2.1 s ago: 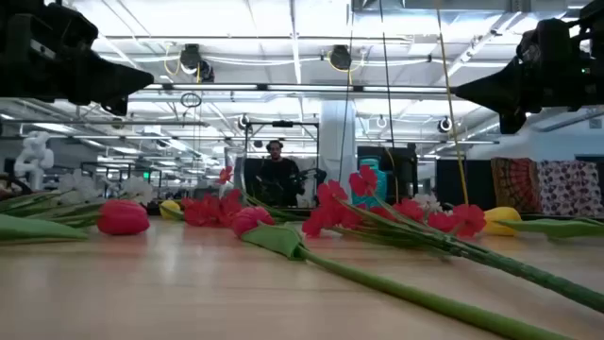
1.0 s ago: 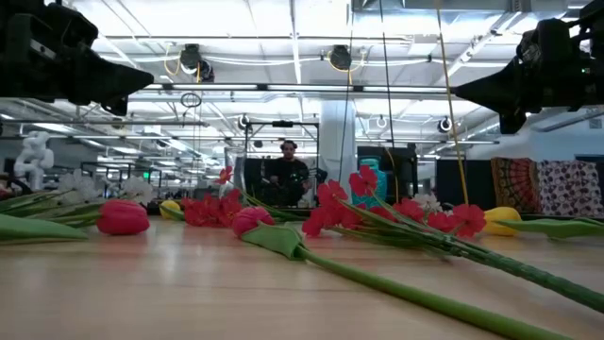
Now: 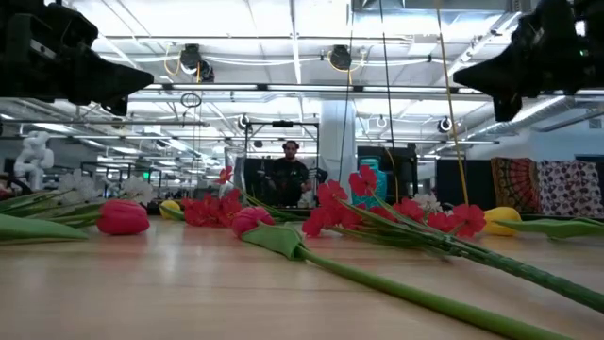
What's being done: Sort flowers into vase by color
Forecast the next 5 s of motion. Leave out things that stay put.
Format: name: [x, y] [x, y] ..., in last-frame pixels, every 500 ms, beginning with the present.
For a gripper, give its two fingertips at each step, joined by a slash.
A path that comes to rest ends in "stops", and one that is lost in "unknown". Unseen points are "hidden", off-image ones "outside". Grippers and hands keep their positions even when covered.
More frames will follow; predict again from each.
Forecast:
red flower bunch: [423, 230] [423, 230] [423, 230] [423, 230] [424, 230] [427, 231] [411, 228] [393, 168] [374, 73] [378, 65] [379, 67]
robot's right gripper: [452, 79]/[452, 79] [417, 86]/[417, 86] [415, 121]/[415, 121] [408, 156]/[427, 161] [392, 209]/[442, 218] [406, 245]/[451, 246] [411, 243]/[419, 243] [404, 184]/[405, 185] [382, 70]/[383, 70] [379, 87]/[379, 87] [376, 74]/[376, 74]

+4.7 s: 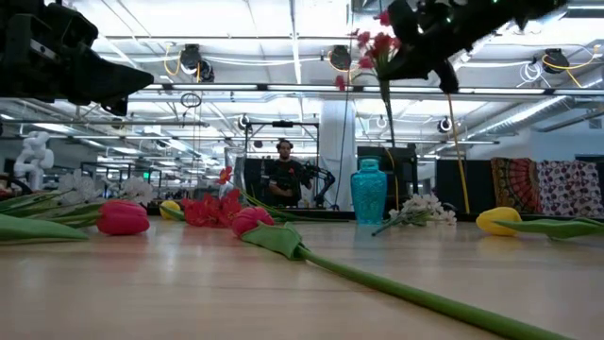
red flower bunch: [379, 66] [379, 68] [370, 74] [377, 69] [370, 88] [364, 107] [359, 123] stops
robot's left gripper: [149, 81]/[148, 80] [149, 81]/[148, 80] [149, 81]/[148, 80] [149, 81]/[148, 80] [149, 81]/[148, 80] [149, 81]/[148, 80] [149, 81]/[148, 80] [149, 81]/[148, 80] [149, 71]/[148, 70] [157, 73]/[156, 72] [184, 91]/[185, 90]
robot's right gripper: [379, 78]/[379, 78] [377, 76]/[377, 76] [368, 85]/[368, 85] [373, 84]/[373, 84] [357, 116]/[357, 116] [360, 133]/[362, 136] [380, 128]/[385, 135] [424, 135]/[429, 141] [462, 149]/[462, 149] [472, 153]/[472, 153] [493, 163]/[493, 163]

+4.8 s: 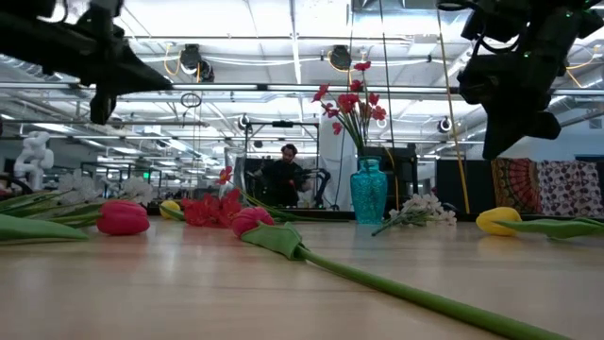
white flower bunch: [68, 200] [68, 200] [68, 200] [68, 200] [68, 200] [68, 200] [68, 200] [68, 200] [70, 198] [73, 195] [129, 121]
pink-red tulip: [64, 226] [64, 226] [64, 226] [64, 226] [64, 226] [64, 226] [64, 226] [64, 226] [68, 225] [74, 225] [105, 229]
robot's left gripper: [171, 87]/[171, 86] [198, 104]/[198, 104] [118, 126]/[119, 126] outside [12, 175]/[13, 174] [16, 178]/[27, 174] outside/[17, 174] outside outside outside [106, 140]/[108, 140]

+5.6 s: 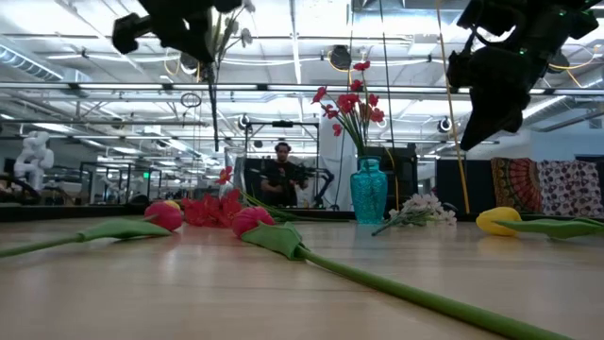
white flower bunch: [218, 50] [234, 43] [261, 45] [250, 51] [248, 56] [246, 72] [244, 94] [242, 108] [240, 118] stops
robot's left gripper: [209, 59]/[210, 59] [232, 46]/[233, 46] [259, 58]/[259, 57] [249, 74]/[249, 74] [242, 65]/[242, 65] [247, 92]/[247, 92] [240, 115]/[242, 114] [227, 135]/[230, 134] [221, 138]/[233, 131] [201, 121]/[216, 112] [183, 123]/[202, 111]
robot's right gripper: [462, 149]/[462, 149] [456, 149]/[456, 149] [451, 147]/[451, 147] [451, 147]/[451, 147] [451, 147]/[451, 147] [451, 147]/[451, 147] [451, 147]/[451, 147] [450, 146]/[450, 146] [450, 146]/[450, 146] [447, 144]/[447, 144] [438, 144]/[438, 144]

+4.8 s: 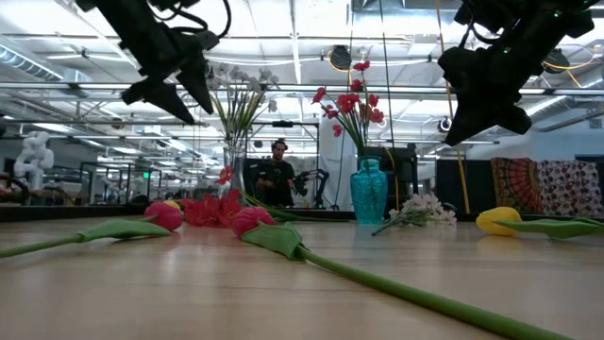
pink-red tulip: [342, 268] [342, 268] [342, 268] [342, 268] [342, 268] [344, 264] [349, 252] [420, 170] [455, 107] [448, 85] [424, 77]
robot's left gripper: [194, 122]/[211, 112] [151, 146]/[168, 136] [119, 162]/[128, 152] [116, 148]/[117, 135] [113, 150]/[113, 137] [115, 149]/[115, 135] [118, 147]/[119, 132] [115, 147]/[115, 132] [141, 133]/[143, 113] [162, 123]/[169, 106] [171, 117]/[180, 99]
robot's right gripper: [447, 145]/[447, 145] [427, 141]/[427, 141] [369, 131]/[369, 131] [306, 136]/[312, 138] [282, 200]/[322, 209] [258, 226]/[301, 233] [321, 274]/[327, 274] [430, 155]/[430, 155] [451, 107]/[451, 107] [436, 76]/[436, 76] [399, 65]/[399, 65]

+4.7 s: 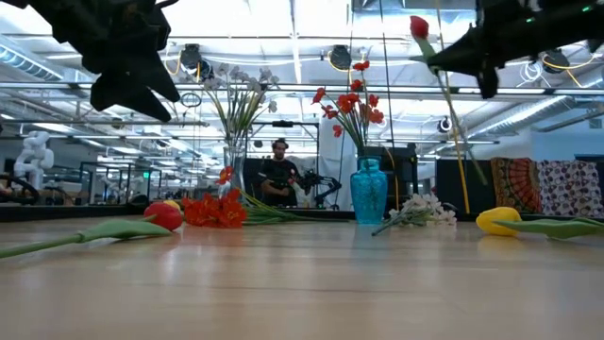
pink-red tulip: [441, 80] [412, 74] [391, 66] [380, 70] [371, 95] [370, 113] [373, 115] [370, 121] [366, 127] stops
robot's left gripper: [169, 118]/[177, 100] [175, 114]/[184, 97] [177, 114]/[187, 97] [177, 114]/[189, 97] [178, 113]/[189, 97] [178, 113]/[189, 97] [177, 114]/[191, 97] [186, 125]/[206, 108] [189, 164]/[211, 151] [175, 198]/[199, 189] [166, 222]/[191, 214]
robot's right gripper: [426, 67]/[426, 67] [392, 52]/[392, 52] [389, 53]/[389, 53] [379, 58]/[379, 58] [367, 87]/[367, 87] [366, 108]/[366, 112] [380, 97]/[381, 105] [417, 102]/[420, 110] [446, 120]/[448, 125] [447, 122]/[448, 124] [451, 125]/[452, 128]

